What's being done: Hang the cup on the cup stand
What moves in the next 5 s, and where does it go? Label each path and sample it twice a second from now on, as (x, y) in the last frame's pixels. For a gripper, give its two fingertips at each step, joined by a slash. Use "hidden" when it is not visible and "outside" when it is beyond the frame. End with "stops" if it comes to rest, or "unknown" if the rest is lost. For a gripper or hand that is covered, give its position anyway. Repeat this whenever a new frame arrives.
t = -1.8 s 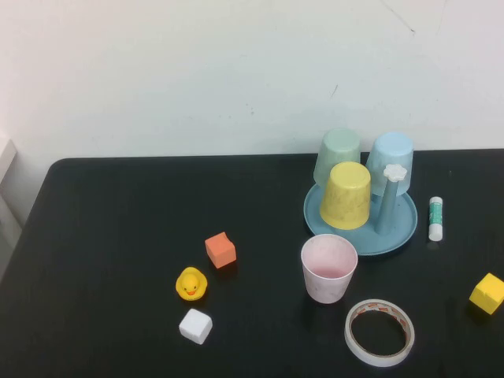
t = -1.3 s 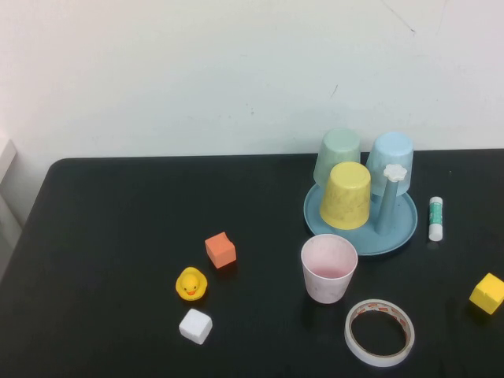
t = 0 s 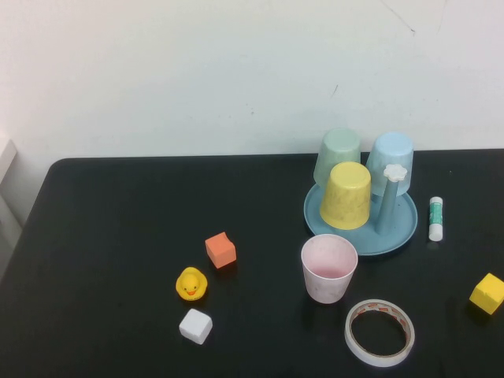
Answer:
pink plastic cup: (329, 268) (329, 268) (329, 268) (329, 268) (329, 268) (329, 268) (329, 268) (298, 247) (259, 220) (220, 194) (118, 161)
robot's left gripper: outside outside outside outside outside (15, 349)/(15, 349) (17, 351)/(17, 351) (16, 348)/(16, 348) (37, 305)/(37, 305) (73, 260)/(61, 210) (68, 256)/(32, 191)
robot's right gripper: outside outside outside outside outside (419, 231)/(419, 231) (343, 252)/(362, 237) (340, 271)/(358, 257) (342, 271)/(343, 270) (251, 187)/(252, 185) (120, 127)/(122, 125)

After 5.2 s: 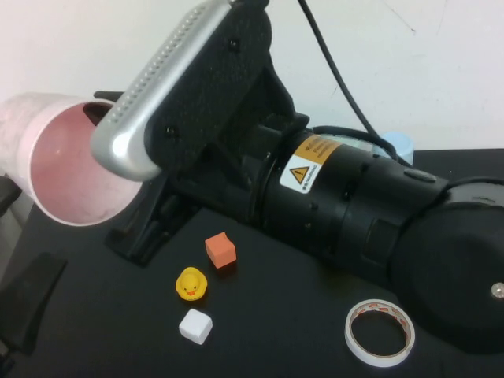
pink plastic cup: (67, 158) (80, 153) (52, 189) (26, 229) (20, 229) (13, 200) (26, 169) (170, 125) (332, 95) (422, 134) (429, 150)
robot's left gripper: (56, 251)/(13, 184) (45, 228)/outside (25, 218)/outside (12, 216)/outside (5, 209)/outside outside outside (122, 36)/(162, 48) (372, 39)/(416, 69) (438, 82)/(475, 106) (432, 115)/(466, 135)
robot's right gripper: (92, 110)/(94, 108) (112, 115)/(115, 113) (79, 151)/(82, 150) (46, 193)/(49, 191) (44, 218)/(60, 207) (75, 265)/(103, 230) (350, 334)/(353, 315) outside outside stops

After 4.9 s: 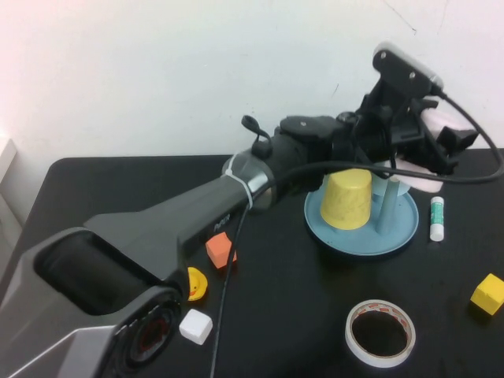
pink plastic cup: (430, 150) (424, 151) (417, 152) (410, 158) (402, 180) (396, 198) stops
robot's left gripper: (436, 108)/(470, 130) (420, 116)/(455, 132) (417, 110)/(452, 126) (409, 124)/(443, 140) (405, 128)/(439, 143) (398, 90)/(439, 112) outside outside outside outside (42, 287)/(42, 287)

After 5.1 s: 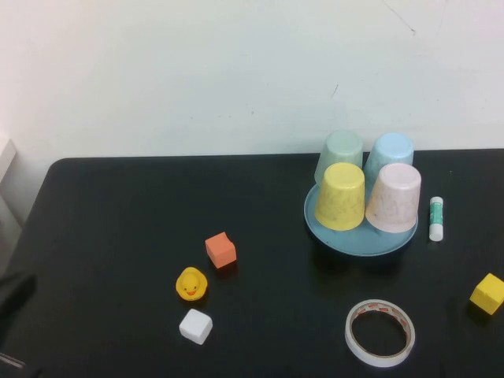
robot's left gripper: (32, 276)/(32, 276) outside outside outside outside outside stops

